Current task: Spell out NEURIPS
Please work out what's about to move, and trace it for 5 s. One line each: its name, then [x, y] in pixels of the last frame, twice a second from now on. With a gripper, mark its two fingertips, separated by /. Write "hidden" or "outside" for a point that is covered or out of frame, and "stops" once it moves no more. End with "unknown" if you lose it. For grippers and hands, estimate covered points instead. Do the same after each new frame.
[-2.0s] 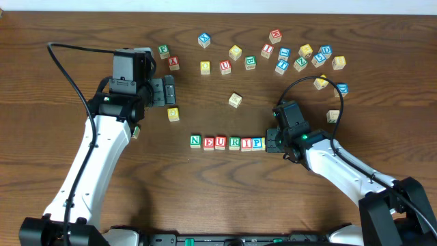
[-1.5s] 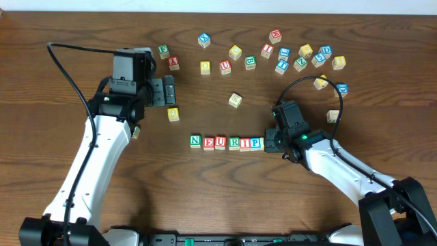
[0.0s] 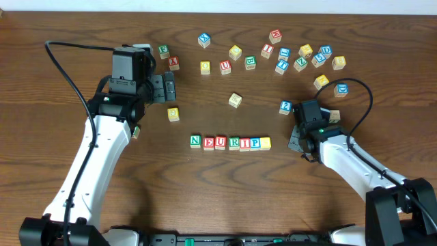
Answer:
robot's left gripper: [133, 80]/[169, 80] [133, 81]/[169, 80] [144, 105]/[156, 105] [152, 125]/[153, 124] [170, 137]/[172, 137] [181, 136]/[182, 136] [181, 139]/[183, 139] [185, 140]/[186, 140] [185, 142]/[186, 142] [184, 143]/[185, 143] [187, 142]/[188, 142]
robot's right gripper: [306, 141]/[306, 141] [304, 123]/[308, 124] [291, 111]/[323, 120] stops

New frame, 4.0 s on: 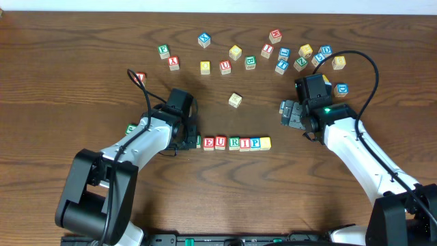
green N block: [195, 141] [196, 141] [196, 141] [198, 142] [199, 142] [202, 143] [206, 144] [206, 144] [206, 144] hidden hidden
robot's left gripper: [185, 142]/[186, 142] [184, 143]/[185, 143] [187, 142]/[188, 142] [189, 142]/[190, 142] [191, 143]/[192, 143] [193, 143]/[194, 143] [198, 145]/[199, 146] [183, 144]/[185, 144] [178, 157]/[179, 157] [207, 155]/[208, 155] [206, 159]/[207, 159]
robot's right gripper: [291, 113]/[323, 120] [291, 113]/[323, 120] [291, 113]/[323, 120] [291, 112]/[323, 120] [291, 112]/[323, 120] [291, 112]/[323, 120] [291, 112]/[323, 120] [291, 112]/[323, 119] [290, 108]/[322, 115] stops

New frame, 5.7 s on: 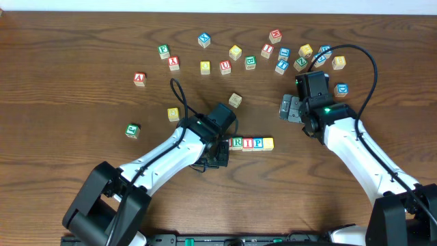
robot's left gripper: [214, 162]/[216, 162] [217, 158]/[218, 159] [216, 157]/[217, 158] [218, 153]/[219, 153] stops

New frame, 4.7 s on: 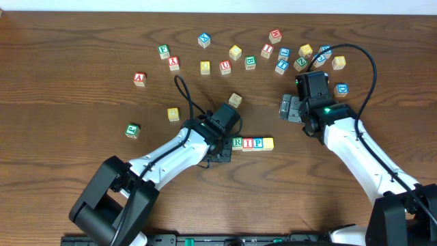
robot's left gripper: [216, 154]/[218, 154] [216, 154]/[218, 154] [216, 157]/[217, 157] [224, 133]/[225, 133] [215, 128]/[216, 128] [221, 119]/[222, 119] [222, 119]/[224, 119] [226, 124]/[227, 125] [227, 129]/[228, 130] [229, 132]/[230, 133] [229, 133]/[230, 133]

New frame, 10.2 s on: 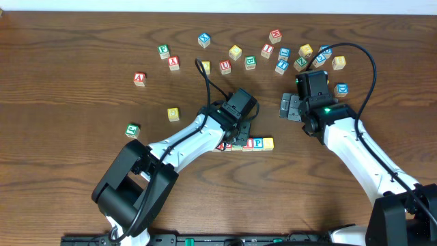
robot's left gripper: [235, 134]/[236, 134] [236, 133]/[237, 134] [235, 132]/[236, 132] [234, 134]/[235, 134] [234, 135]/[235, 135] [234, 136]/[235, 136] [234, 133]/[235, 133] [208, 118]/[209, 118] [193, 123]/[194, 123] [190, 129]/[191, 129] [197, 132]/[198, 132]

